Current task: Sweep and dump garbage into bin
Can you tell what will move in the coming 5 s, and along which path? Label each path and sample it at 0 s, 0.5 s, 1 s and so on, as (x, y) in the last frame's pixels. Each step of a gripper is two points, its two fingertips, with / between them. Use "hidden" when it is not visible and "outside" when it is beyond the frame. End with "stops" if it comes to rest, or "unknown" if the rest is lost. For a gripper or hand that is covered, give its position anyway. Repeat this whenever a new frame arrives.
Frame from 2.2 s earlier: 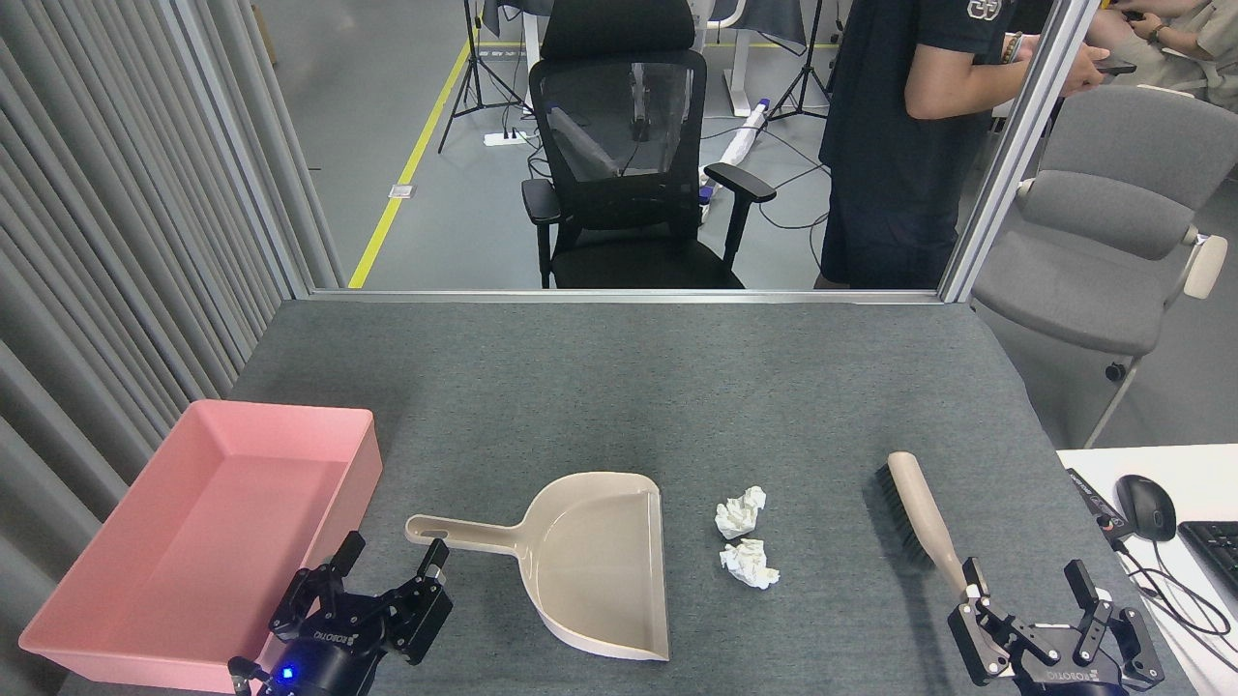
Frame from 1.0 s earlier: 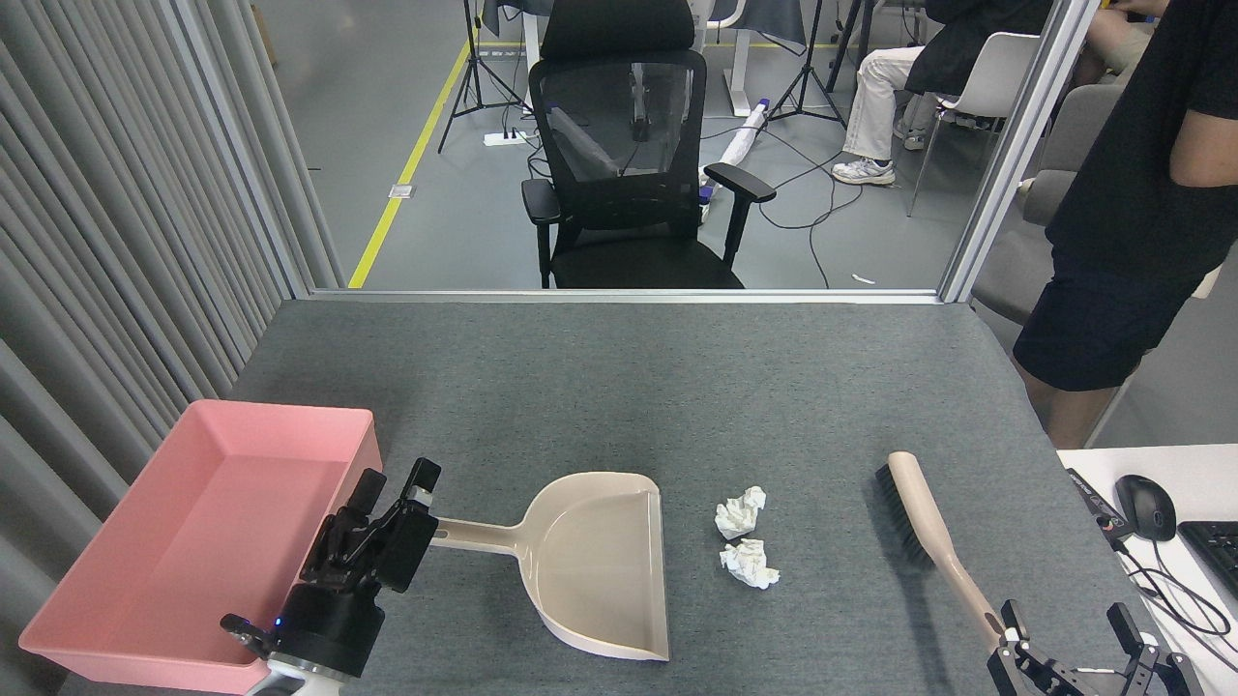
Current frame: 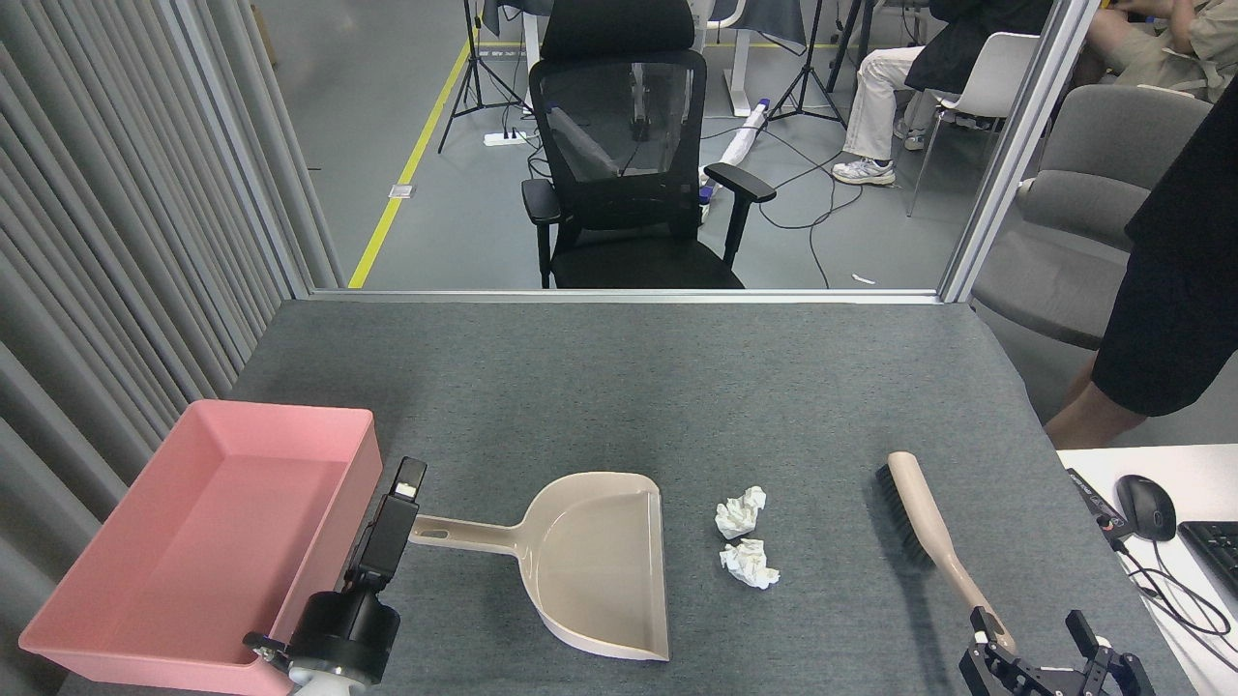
robot's left gripper: (410, 502)/(427, 467) (413, 529)/(431, 492) (422, 557)/(440, 519) stops
robot's right gripper: (1076, 614)/(984, 610) (1032, 607)/(945, 607) (1021, 613)/(936, 614) (1024, 623)/(940, 623) (1024, 613)/(940, 612) (1024, 609)/(941, 608) (1021, 608)/(941, 605) (1018, 602)/(943, 600) (1007, 599)/(948, 597) (997, 596)/(951, 595) (981, 595)/(962, 595)

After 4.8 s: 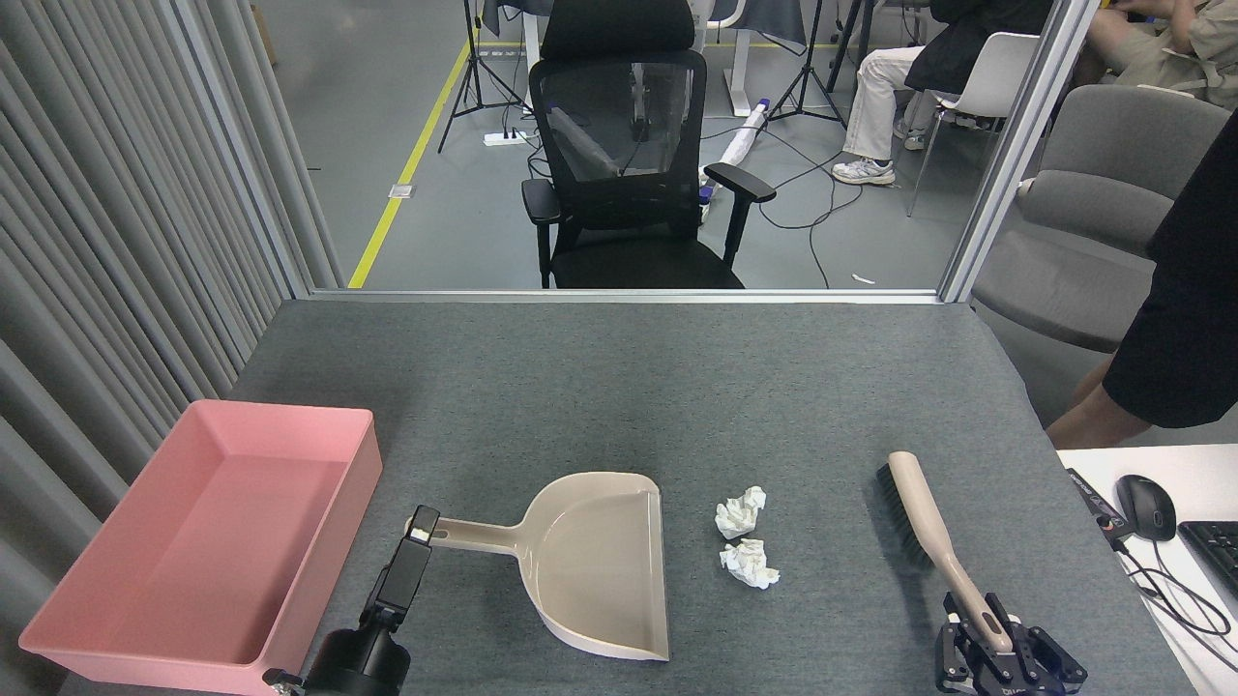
beige hand brush: (932, 536) (932, 534) (931, 531) (930, 525) (930, 521) (930, 520) (930, 520) (930, 518) (930, 516) (921, 516) (864, 529)
robot's left gripper: (422, 553)/(439, 516) (421, 553)/(439, 516) (430, 575)/(449, 536) (449, 587)/(468, 545) (466, 562)/(484, 520) (469, 557)/(488, 515) (473, 546)/(488, 510) (471, 542)/(481, 515) (477, 529)/(483, 511) stops
robot's right gripper: (990, 595)/(954, 595) (972, 595)/(966, 595) (972, 594)/(967, 594) (971, 589)/(965, 589) (971, 584)/(965, 584) (972, 583)/(965, 583) (973, 582)/(965, 582) (973, 582)/(965, 582) (974, 579)/(966, 579) (968, 578)/(960, 578) (908, 589)/(904, 590)

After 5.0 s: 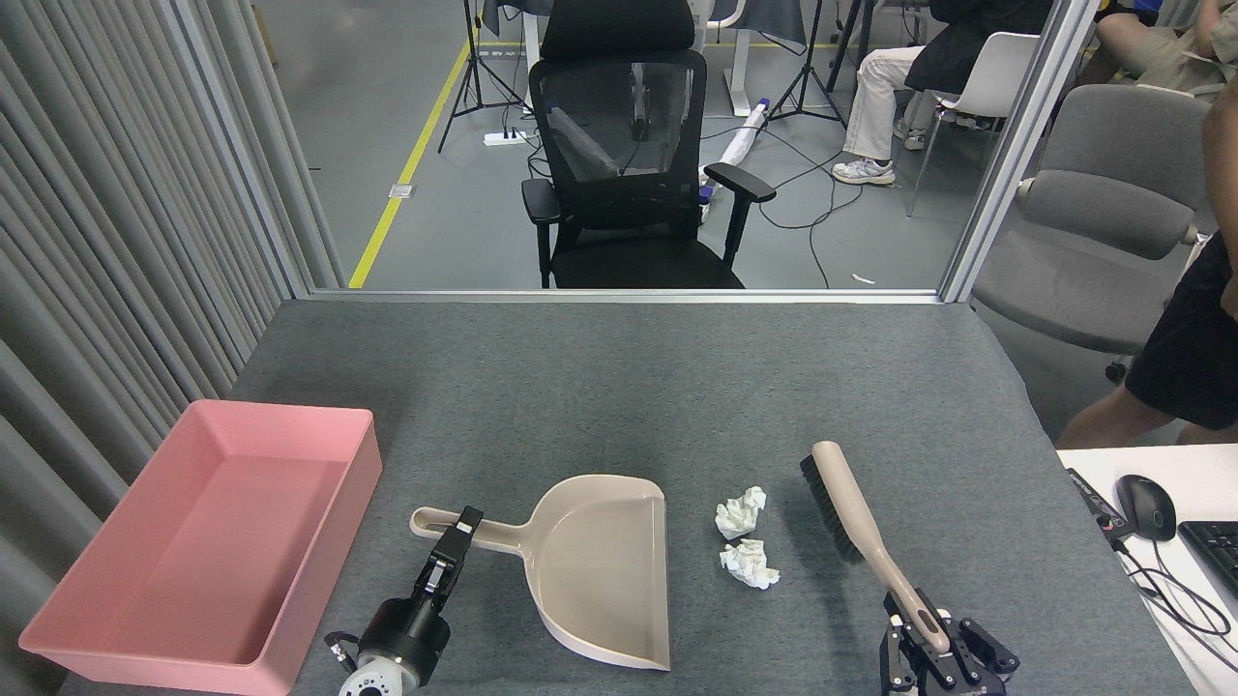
beige dustpan: (582, 561) (582, 561) (581, 566) (580, 566) (578, 565) (572, 545) (554, 495) (478, 441) (322, 427) (198, 445) (135, 475)
beige hand brush: (861, 530) (826, 561) (728, 562) (703, 520) (783, 548) (848, 555) (901, 559) (904, 553) (898, 549) (890, 543) (880, 537)
crumpled white paper ball: (739, 512) (739, 512) (652, 525) (607, 536) (607, 534) (599, 512) (581, 460) (508, 405) (353, 392) (226, 408) (158, 435)
crumpled white paper ball: (749, 565) (749, 565) (665, 587) (625, 634) (625, 633) (618, 606) (600, 553) (519, 502) (366, 483) (244, 497) (178, 533)
robot's left gripper: (484, 526)/(486, 519) (485, 527)/(487, 520) (481, 532)/(483, 526) (480, 537)/(483, 529) (479, 538)/(481, 530) (469, 526)/(469, 518) (447, 485)/(447, 477) (378, 421)/(375, 411) (186, 435)/(181, 425) outside outside
robot's right gripper: (906, 591)/(902, 592) (868, 630)/(868, 630) (767, 631)/(767, 631) (742, 589)/(742, 589) (817, 618)/(817, 618) (885, 627)/(885, 627) (944, 632)/(944, 632) (947, 626)/(945, 626) (942, 622)/(938, 623) (935, 610)/(930, 611) (921, 601)/(915, 602)

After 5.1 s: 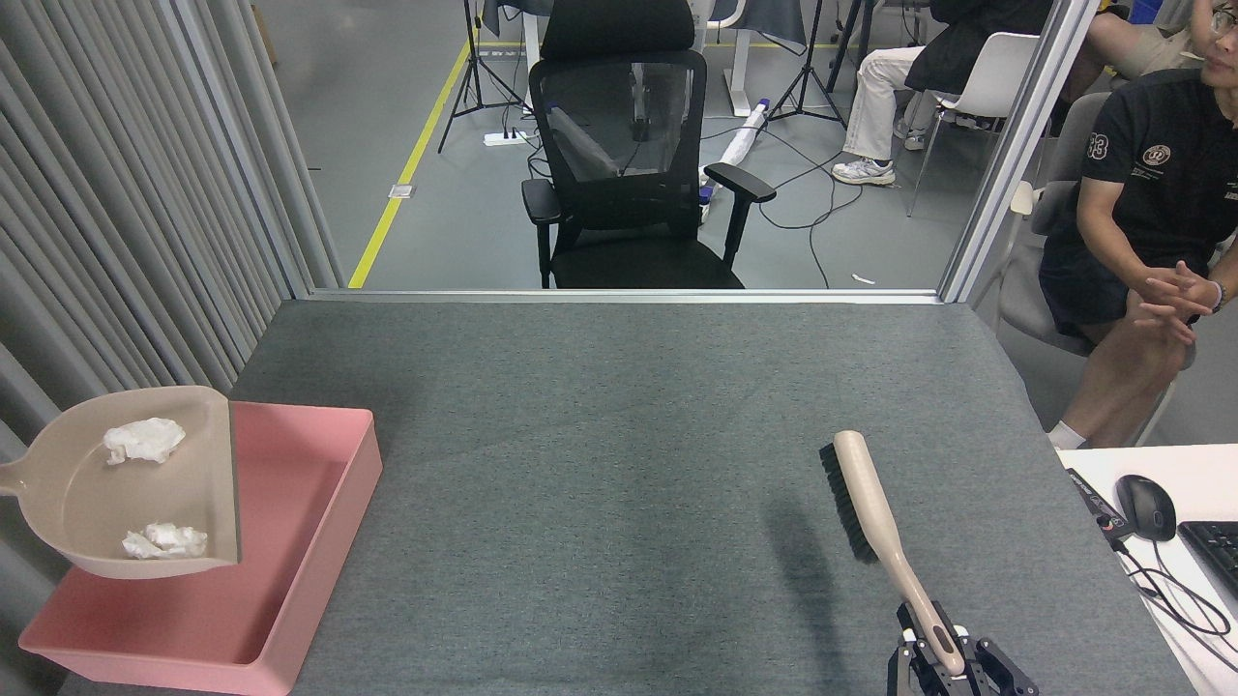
beige dustpan: (122, 481) (128, 478) (118, 466) (93, 446) (86, 403) (257, 315) (501, 433) (560, 547) (566, 554) (578, 560) (577, 562)
beige hand brush: (878, 536) (880, 536) (880, 536) (880, 536) (880, 536) (884, 538) (893, 540) (900, 541) (900, 541) (866, 567) (854, 579)
crumpled white paper ball: (143, 441) (157, 437) (289, 509) (305, 520) stops
crumpled white paper ball: (164, 541) (174, 545) (163, 539) (156, 534) (239, 537) (257, 537) hidden (257, 537) stops
robot's left gripper: outside outside outside outside outside (101, 247)/(98, 233) (393, 403)/(394, 393) (464, 501)/(469, 493) (469, 516)/(473, 506) (480, 533)/(484, 519) (460, 562)/(476, 518)
robot's right gripper: (920, 602)/(915, 602) (922, 604)/(916, 605) (921, 605)/(916, 605) (920, 604)/(915, 605) (921, 605)/(915, 606) (928, 608)/(922, 608) (942, 608)/(936, 609) (946, 609)/(940, 609) (946, 609)/(940, 610) (916, 632)/(908, 634) (955, 636)/(876, 651)

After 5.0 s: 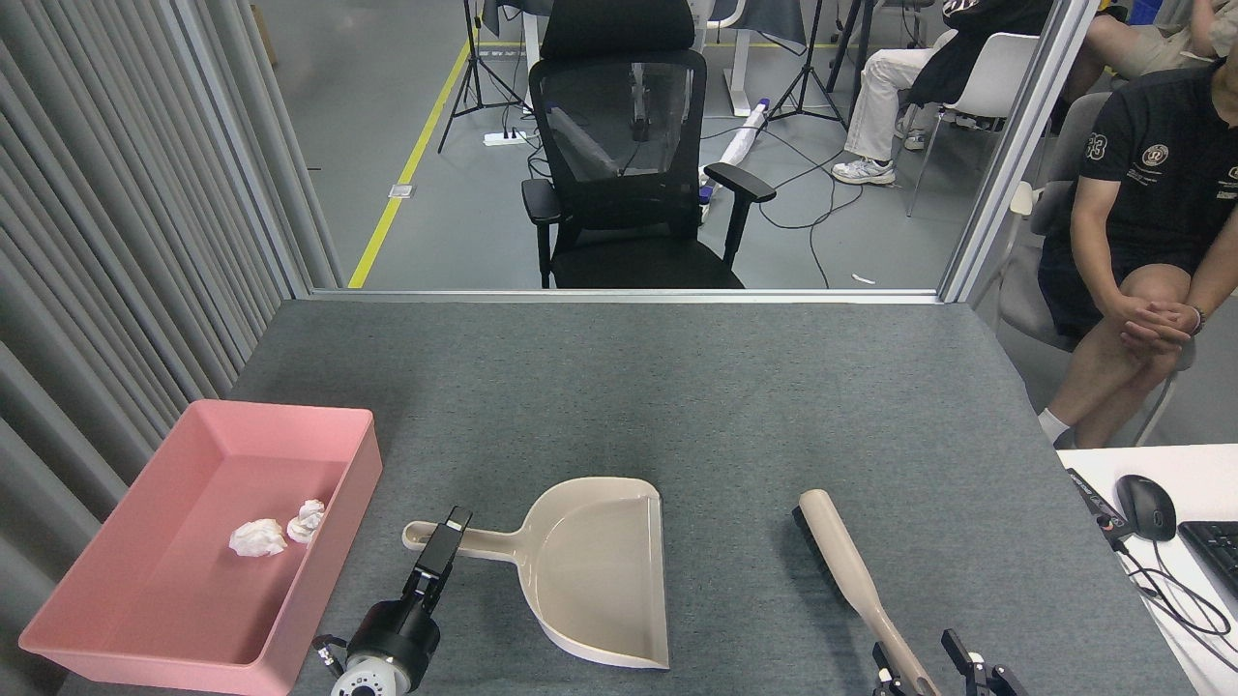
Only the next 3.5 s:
robot's left gripper: (458, 563)/(474, 518) (435, 585)/(454, 539) (409, 616)/(430, 572) (389, 572)/(420, 551) (370, 517)/(443, 516) (388, 495)/(462, 496) (345, 443)/(421, 439) (327, 509)/(405, 499)
robot's right gripper: (957, 635)/(877, 650) (964, 630)/(885, 650) (998, 626)/(919, 640) (1040, 541)/(959, 545) (977, 486)/(891, 490) (932, 493)/(849, 497) stops

